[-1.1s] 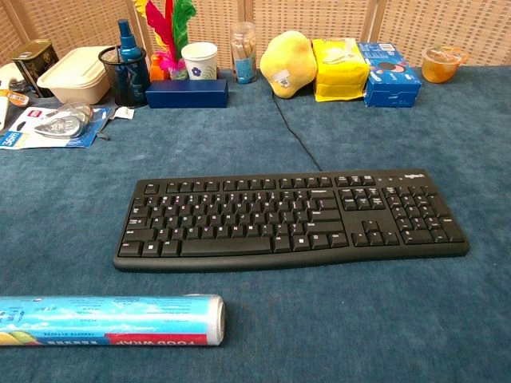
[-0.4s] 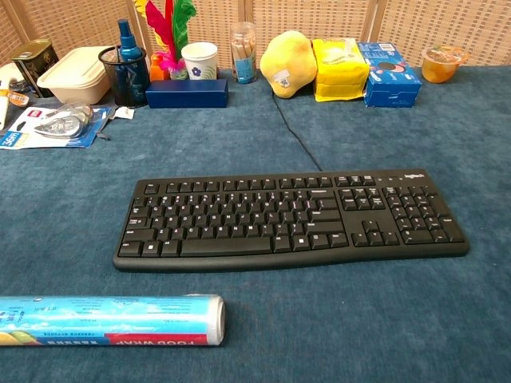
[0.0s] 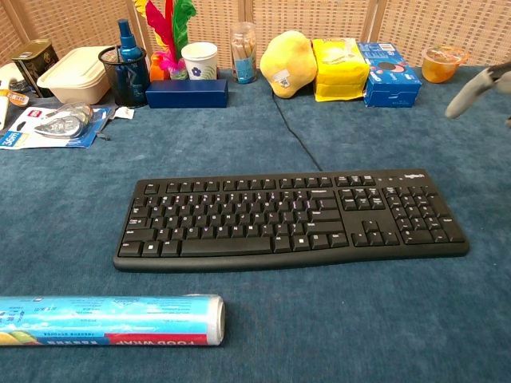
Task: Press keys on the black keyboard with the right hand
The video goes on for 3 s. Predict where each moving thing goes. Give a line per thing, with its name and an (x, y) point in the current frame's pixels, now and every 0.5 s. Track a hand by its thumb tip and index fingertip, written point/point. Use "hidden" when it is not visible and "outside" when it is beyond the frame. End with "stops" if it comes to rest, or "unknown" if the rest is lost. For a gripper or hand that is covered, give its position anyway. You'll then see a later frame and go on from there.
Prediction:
right white robot hand: (497, 85)/(450, 115) (432, 144)/(404, 167) (422, 183)/(403, 199) (418, 192)/(402, 207) (415, 196)/(401, 211) (436, 151)/(413, 166) outside

